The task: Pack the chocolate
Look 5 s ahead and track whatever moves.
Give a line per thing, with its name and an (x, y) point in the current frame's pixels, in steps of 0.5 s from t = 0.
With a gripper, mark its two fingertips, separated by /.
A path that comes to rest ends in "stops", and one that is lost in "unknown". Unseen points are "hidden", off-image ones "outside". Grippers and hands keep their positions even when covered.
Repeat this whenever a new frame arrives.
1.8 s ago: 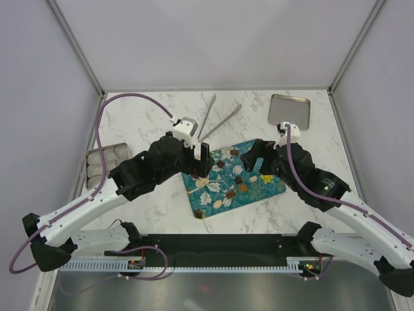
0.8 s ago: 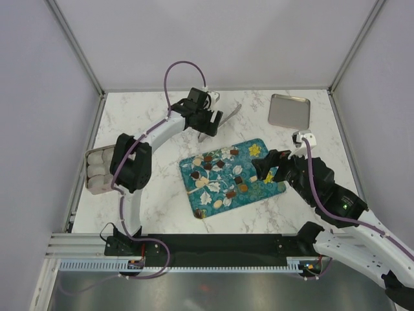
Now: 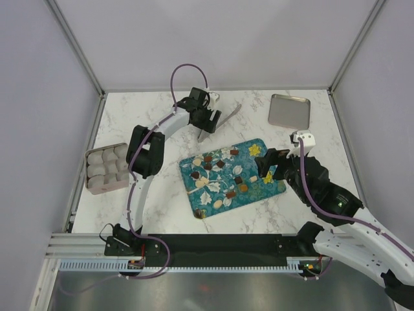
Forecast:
metal tongs: (216, 119) (213, 119) (209, 116) (206, 118) (215, 145) (229, 175) (231, 184) (230, 187) (230, 187) (231, 185) (235, 178)
white square chocolate: (253, 179) (253, 179) (253, 179) (253, 179) (253, 179) (253, 179) (253, 179) (253, 179) (253, 179) (253, 178) (255, 167)
robot's left gripper: (201, 125)/(214, 131) (202, 125)/(213, 130) (199, 124)/(208, 128) (194, 119)/(202, 121) (204, 146)/(212, 151) (216, 177)/(223, 184) (218, 185)/(224, 192) (218, 189)/(224, 196) (218, 189)/(224, 196) (220, 188)/(226, 195) (227, 182)/(230, 184)
robot's right gripper: (257, 158)/(280, 155) (256, 158)/(279, 156) (257, 158)/(279, 156) (256, 158)/(279, 157) (261, 155)/(284, 154) (277, 149)/(301, 151) (283, 152)/(307, 155) stops

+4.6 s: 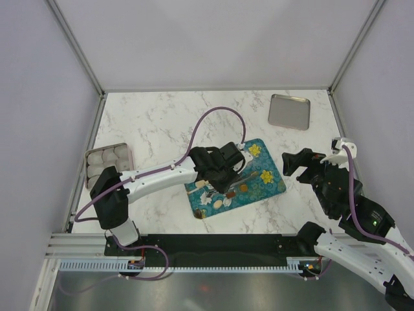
metal tongs: (232, 184) (235, 176) (195, 135) (135, 154) (105, 166) (104, 167) (103, 166) (115, 155) (131, 142) (156, 133) (191, 148)
white square chocolate: (254, 175) (255, 164) hidden hidden hidden hidden hidden hidden hidden hidden hidden
robot's left gripper: (224, 188)/(226, 191) (227, 182)/(230, 184) (190, 144)/(194, 145) (120, 147)/(124, 146) (106, 169)/(110, 168) (104, 170)/(108, 168) (102, 173)/(108, 170) (101, 173)/(108, 170) (96, 156)/(101, 153) (150, 143)/(156, 142) (196, 162)/(202, 164)
robot's right gripper: (284, 153)/(307, 157) (285, 154)/(308, 158) (282, 155)/(305, 158) (264, 159)/(286, 158) (251, 157)/(273, 154) (249, 159)/(270, 155) (251, 159)/(272, 155) (251, 159)/(272, 155) (253, 158)/(274, 154) (263, 154)/(285, 153) (271, 151)/(294, 151)

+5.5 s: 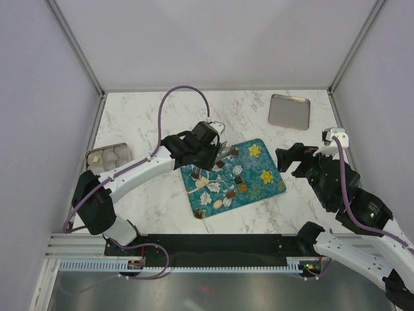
metal tongs: (213, 159) (218, 163) (219, 164) (215, 156) (142, 141) (119, 153) (116, 162) (116, 162) (116, 161) (121, 149) (179, 148)
brown rectangular chocolate: (234, 152) (234, 152) (232, 152) (228, 143) hidden hidden hidden hidden hidden hidden hidden
robot's left gripper: (206, 162)/(213, 165) (210, 165)/(218, 169) (212, 167)/(218, 170) (206, 159)/(212, 162) (138, 142)/(145, 141) (118, 160)/(124, 158) (114, 168)/(120, 165) (115, 166)/(121, 164) (112, 165)/(120, 163) (120, 155)/(128, 153) (171, 155)/(178, 156)
robot's right gripper: (277, 149)/(301, 150) (279, 150)/(303, 151) (280, 150)/(304, 152) (281, 151)/(305, 152) (274, 154)/(297, 154) (261, 152)/(284, 149) (259, 156)/(281, 152) (257, 155)/(280, 152) (254, 155)/(277, 152) (255, 154)/(277, 152) (264, 152)/(287, 151)

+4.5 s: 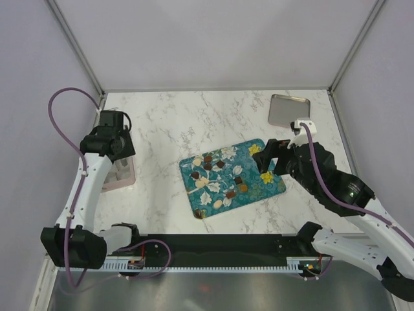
metal tongs: (122, 148) (183, 148) (196, 164) (203, 172) (206, 175) (205, 177) (201, 169) (173, 162) (137, 157) (121, 156) (122, 158)
dark square chocolate: (221, 164) (221, 164) (221, 164) (221, 164) (221, 164) (219, 163) (213, 156) hidden hidden hidden hidden
robot's left gripper: (122, 154)/(130, 152) (173, 156)/(181, 158) (191, 174)/(198, 177) (194, 177)/(202, 180) (198, 179)/(205, 183) (198, 181)/(204, 185) (194, 176)/(200, 178) (145, 151)/(151, 150) (120, 158)/(126, 156) stops
robot's right gripper: (255, 154)/(277, 152) (265, 152)/(288, 151) (270, 152)/(293, 152) (272, 152)/(296, 152) (276, 152)/(299, 152) (277, 152)/(300, 153) (277, 152)/(301, 153) (277, 157)/(301, 157) (271, 163)/(294, 161) (273, 163)/(296, 161) (275, 162)/(297, 160)

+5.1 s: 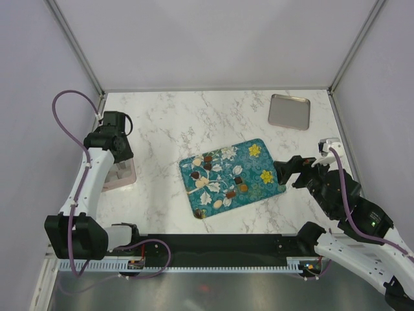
metal tongs: (122, 159) (129, 146) (185, 159) (191, 169) (194, 173) (195, 175) (193, 174) (172, 163) (120, 158) stops
robot's left gripper: (118, 160)/(126, 158) (126, 151)/(134, 149) (181, 168)/(188, 171) (186, 179)/(194, 183) (186, 178)/(194, 181) (186, 180)/(194, 184) (187, 180)/(193, 183) (163, 167)/(169, 168) (121, 166)/(127, 164) (118, 169)/(125, 167) (119, 169)/(125, 167)
robot's right gripper: (275, 162)/(298, 160) (275, 160)/(299, 159) (274, 156)/(298, 155) (274, 154)/(298, 154) (274, 154)/(298, 153) (275, 153)/(299, 153) (275, 153)/(299, 153) (272, 156)/(295, 154) (271, 159)/(294, 156) (275, 159)/(298, 156) (277, 158)/(301, 155)

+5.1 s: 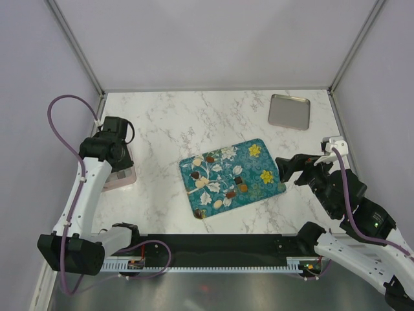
metal tongs: (121, 161) (121, 161) (122, 160) (125, 152) (169, 152) (191, 161) (190, 167) (189, 171) (188, 171) (178, 167) (142, 157)
robot's left gripper: (119, 169)/(125, 167) (120, 169)/(127, 167) (119, 169)/(127, 167) (118, 156)/(126, 153) (170, 156)/(178, 157) (184, 164)/(192, 166) (180, 172)/(189, 174) (181, 176)/(189, 178) (181, 177)/(188, 178) (173, 175)/(179, 176) (130, 165)/(136, 163)

